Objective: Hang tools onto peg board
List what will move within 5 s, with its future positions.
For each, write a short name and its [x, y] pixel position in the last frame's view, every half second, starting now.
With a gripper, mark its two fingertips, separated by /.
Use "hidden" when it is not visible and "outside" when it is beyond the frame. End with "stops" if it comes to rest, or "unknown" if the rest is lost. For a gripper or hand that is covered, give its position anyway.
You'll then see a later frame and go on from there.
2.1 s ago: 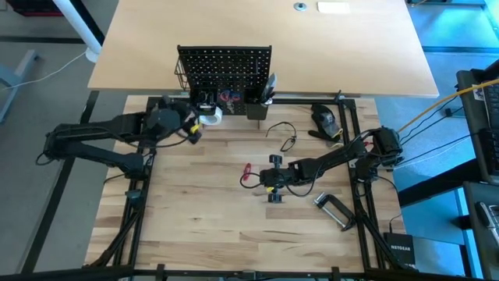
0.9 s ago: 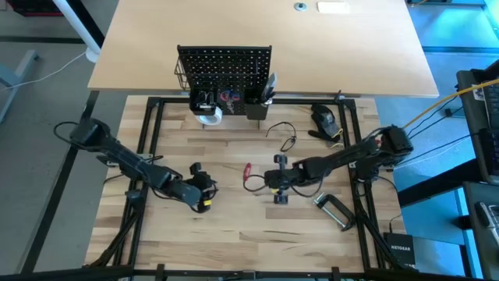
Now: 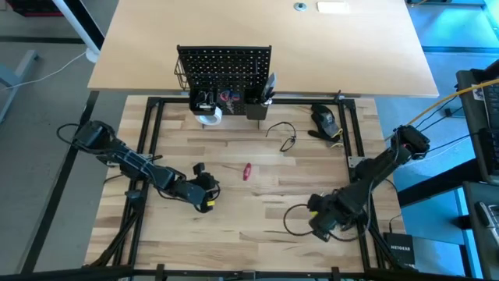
black hacksaw: hidden hidden hidden hidden [318, 205] [298, 194] [278, 176] [262, 161] [254, 159] [251, 159] [249, 160]
robot's left gripper: [219, 183]/[221, 190] [221, 182]/[223, 188] [221, 182]/[222, 188] [221, 182]/[223, 188] [221, 182]/[223, 188] [221, 182]/[223, 188] [221, 182]/[223, 188] [221, 183]/[222, 189] [221, 181]/[223, 187] [218, 169]/[220, 175] [221, 161]/[223, 166]
robot's right gripper: [325, 223]/[327, 220] [327, 224]/[331, 217] [327, 218]/[330, 213] [326, 217]/[327, 215] [311, 210]/[312, 207] [293, 200]/[294, 197] [274, 186]/[274, 184] [256, 163]/[256, 160] [251, 167]/[251, 165] [247, 166]/[247, 163] [244, 167]/[244, 164]

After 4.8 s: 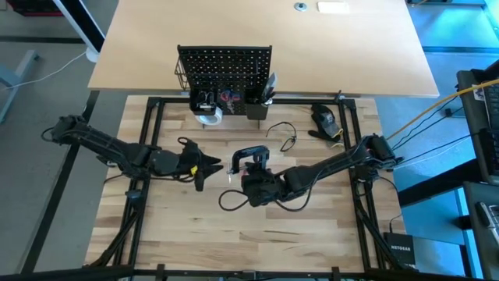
black hacksaw: [249, 159] [247, 162] [245, 162] [245, 162] [242, 160] [235, 181] [234, 187] [235, 188] [235, 157] [234, 119] [233, 80]
robot's left gripper: [221, 161]/[223, 166] [226, 163]/[228, 168] [232, 160]/[234, 164] [237, 163]/[239, 167] [234, 163]/[235, 165] [225, 182]/[225, 185] [222, 189]/[222, 192] [222, 188]/[222, 192] [223, 185]/[222, 191] [209, 173]/[208, 185] [206, 177]/[208, 187]
robot's right gripper: [246, 166]/[246, 163] [243, 168]/[243, 166] [241, 170]/[241, 168] [240, 170]/[240, 167] [245, 181]/[245, 174] [268, 185]/[269, 170] [259, 194]/[258, 179] [249, 196]/[247, 184] [247, 185]/[247, 183] [242, 171]/[242, 169] [249, 87]/[249, 85]

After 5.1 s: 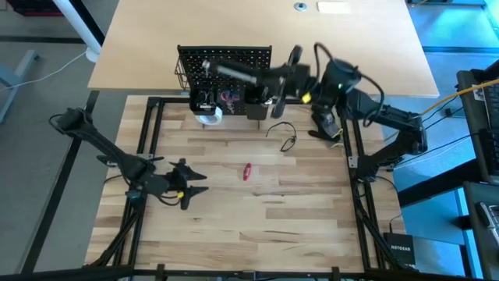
black hacksaw: [232, 73] [232, 62] [232, 56] [232, 62] stops
robot's right gripper: [253, 73]/[254, 71] [250, 51]/[250, 49] [245, 49]/[246, 48] [245, 50]/[246, 48] [245, 51]/[247, 45] [251, 55]/[253, 45] [268, 139]/[265, 129] [284, 177]/[283, 168] [292, 162]/[291, 154] [290, 152]/[289, 144] [289, 153]/[289, 147]

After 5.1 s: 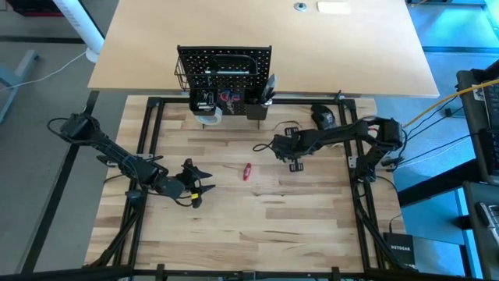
black-framed safety glasses: [289, 136] [282, 150] [250, 187] [245, 197] [244, 198] [244, 198] [246, 199] [246, 197] [236, 157] [237, 94] [243, 58]
robot's left gripper: [212, 176]/[215, 185] [213, 177]/[215, 186] [217, 166]/[222, 174] [230, 172]/[232, 182] [235, 180]/[236, 190] [228, 166]/[231, 176] [243, 184]/[244, 194] [235, 184]/[236, 195] [215, 184]/[217, 194] stops
robot's right gripper: [289, 151]/[289, 149] [280, 168]/[280, 167] [254, 213]/[253, 212] [248, 224]/[247, 223] [247, 222]/[246, 221] [247, 223]/[247, 222] [247, 222]/[246, 221] [246, 219]/[246, 218] [233, 182]/[233, 181] [234, 81]/[234, 80] [236, 53]/[236, 52]

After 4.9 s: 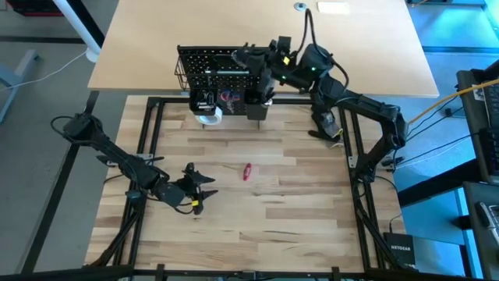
black-framed safety glasses: [243, 57] [242, 62] [245, 59] [251, 51] [246, 58] [240, 64] [236, 70] [232, 75] stops
robot's left gripper: [215, 181]/[218, 191] [215, 181]/[217, 191] [215, 181]/[217, 191] [215, 181]/[217, 191] [215, 181]/[218, 190] [215, 180]/[218, 190] [215, 180]/[217, 190] [215, 180]/[217, 190] [215, 180]/[218, 190] [216, 179]/[218, 188] [220, 172]/[222, 181]
robot's right gripper: [238, 51]/[238, 50] [236, 53]/[236, 53] [237, 51]/[238, 50] [238, 48]/[241, 46] [233, 58]/[236, 54] [228, 65]/[231, 60] [225, 73]/[229, 68] [228, 76]/[231, 70] [253, 119]/[257, 109] [263, 169]/[265, 157] [274, 180]/[278, 169]

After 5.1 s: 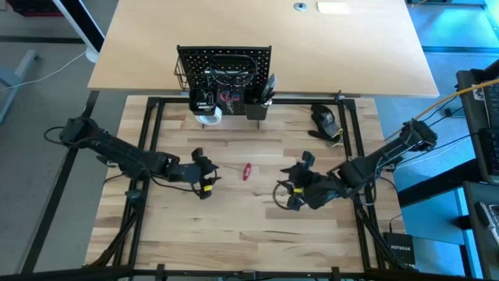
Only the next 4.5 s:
small red utility knife: [247, 172] [247, 172] [247, 172] [247, 172] [246, 170] [243, 165] [239, 158] [237, 154] stops
robot's left gripper: [219, 169]/[221, 178] [230, 167]/[231, 174] [238, 168]/[238, 174] [239, 169]/[239, 172] [239, 171]/[239, 171] [236, 165]/[236, 165] [232, 157]/[232, 157] stops
robot's right gripper: [277, 182]/[280, 172] [276, 187]/[279, 178] [276, 186]/[279, 177] [276, 186]/[279, 177] [277, 189]/[279, 181] [273, 186]/[276, 178] [249, 179]/[253, 169] [235, 168]/[240, 158] [234, 163]/[238, 156] [235, 162]/[240, 154]

